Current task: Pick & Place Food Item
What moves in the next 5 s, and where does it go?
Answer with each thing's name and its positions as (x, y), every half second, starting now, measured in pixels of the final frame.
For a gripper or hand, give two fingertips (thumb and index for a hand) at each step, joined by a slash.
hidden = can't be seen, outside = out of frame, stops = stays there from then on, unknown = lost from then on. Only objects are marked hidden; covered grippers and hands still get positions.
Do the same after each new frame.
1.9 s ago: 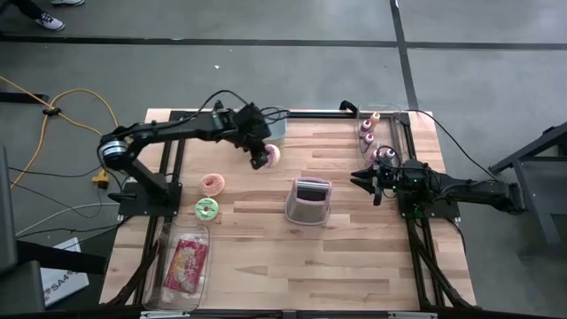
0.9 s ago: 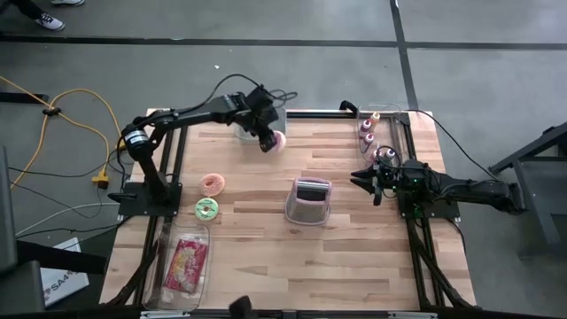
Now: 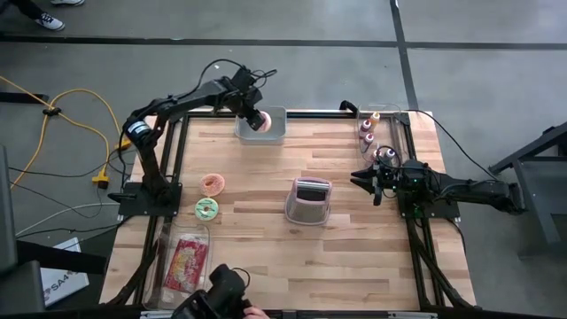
robot's left gripper: (256, 114)/(259, 118) (256, 120)/(260, 124) (256, 120)/(260, 124) (255, 119)/(260, 125) (257, 114)/(262, 120) (259, 108)/(264, 114) (261, 118)/(265, 125) (257, 140)/(258, 148) (255, 149)/(257, 157) (248, 154)/(250, 162) (228, 165)/(230, 173)

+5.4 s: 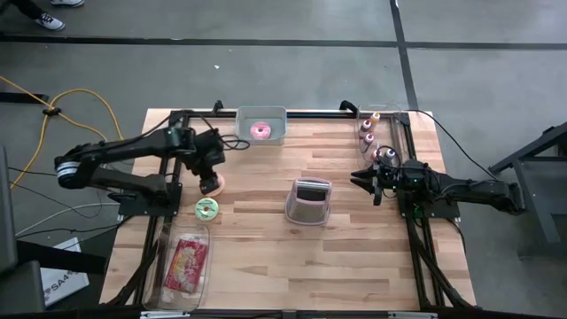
peach frosted donut: (212, 184) (212, 184) (212, 184) (212, 184) (212, 184) (212, 184) (212, 184) (212, 184) (215, 181) (220, 176) (225, 170)
robot's left gripper: (215, 171)/(218, 180) (201, 169)/(208, 176) (200, 172)/(208, 178) (205, 172)/(212, 179) (203, 174)/(211, 180) (203, 176)/(211, 181) (203, 178)/(211, 183) (206, 180)/(212, 184) (207, 181)/(211, 184) (210, 172)/(215, 174) (220, 167)/(224, 169)

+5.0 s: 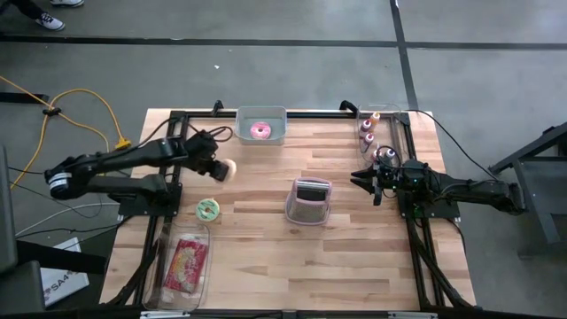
peach frosted donut: (225, 170) (248, 152) (262, 133) (268, 120) (262, 117) (259, 118) (258, 121) (257, 123) (256, 124) stops
robot's left gripper: (220, 167)/(224, 169) (244, 148)/(248, 150) (265, 124)/(268, 125) (267, 114)/(270, 116) (252, 109)/(255, 112) (253, 109)/(255, 114) (255, 110)/(257, 115) (252, 112)/(254, 117) (250, 117)/(252, 121) stops

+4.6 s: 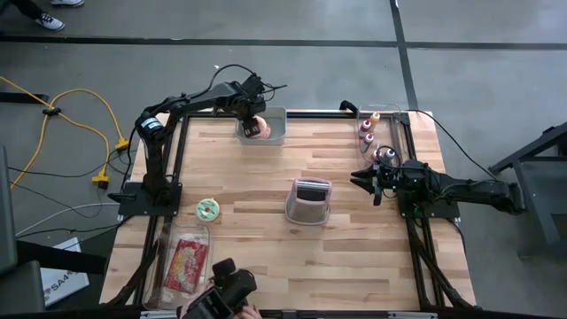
human hand: (211, 283)/(245, 307) (209, 283)/(244, 307) (207, 295)/(239, 317) outside outside outside outside outside outside outside outside
robot's left gripper: (250, 114)/(252, 122) (248, 112)/(251, 120) (251, 107)/(254, 116) (249, 137)/(251, 146) (249, 166)/(249, 176) (246, 176)/(246, 186) (229, 183)/(230, 193) (217, 189)/(217, 199) (216, 188)/(219, 197) (213, 198)/(220, 204) (213, 211)/(220, 217)

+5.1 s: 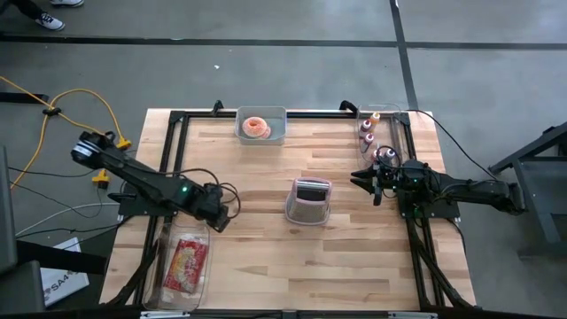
robot's left gripper: (212, 210)/(220, 216) (212, 208)/(219, 215) (211, 210)/(218, 217) (211, 210)/(218, 217) (212, 211)/(217, 216) (212, 211)/(216, 216) (213, 203)/(217, 207) (216, 190)/(220, 195) (224, 183)/(228, 187) (243, 156)/(246, 160) (262, 136)/(265, 141)

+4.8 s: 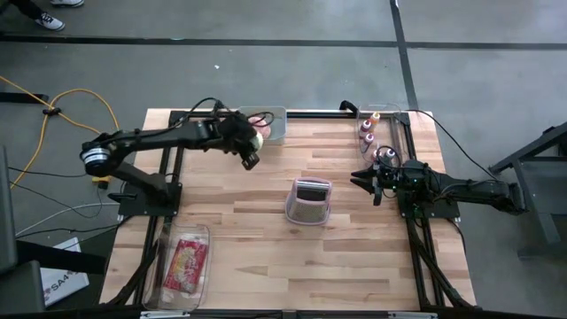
green frosted donut: (252, 141) (267, 129) (272, 125) (274, 122) (276, 120) (276, 120) (275, 127) stops
robot's left gripper: (253, 143)/(256, 147) (270, 128)/(272, 133) (273, 117)/(275, 123) (280, 121)/(282, 126) (277, 122)/(279, 126) (277, 121)/(279, 126) (275, 120)/(278, 126) (275, 120)/(278, 126) (274, 111)/(276, 117) (274, 111)/(276, 119) (269, 125)/(270, 133)

